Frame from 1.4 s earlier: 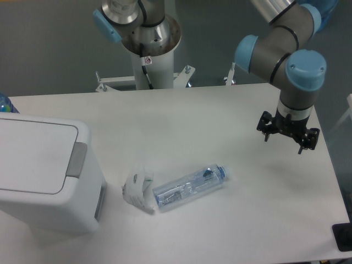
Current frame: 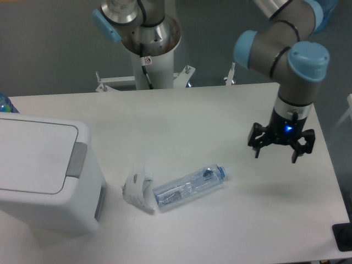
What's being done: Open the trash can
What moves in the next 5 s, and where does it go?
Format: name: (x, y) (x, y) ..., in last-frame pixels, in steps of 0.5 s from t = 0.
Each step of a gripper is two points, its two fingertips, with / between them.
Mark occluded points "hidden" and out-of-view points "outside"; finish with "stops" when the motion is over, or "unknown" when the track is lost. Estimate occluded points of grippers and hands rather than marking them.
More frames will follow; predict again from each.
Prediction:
gripper: (293, 161)/(258, 157) (250, 171)/(214, 173) (175, 175)/(132, 170) (121, 169)/(78, 159) (122, 170)/(79, 160) (122, 172)/(80, 162) (121, 172)/(79, 162) (121, 174)/(79, 165) (121, 172)/(79, 162) (181, 169)/(142, 160) (259, 165)/(223, 155)

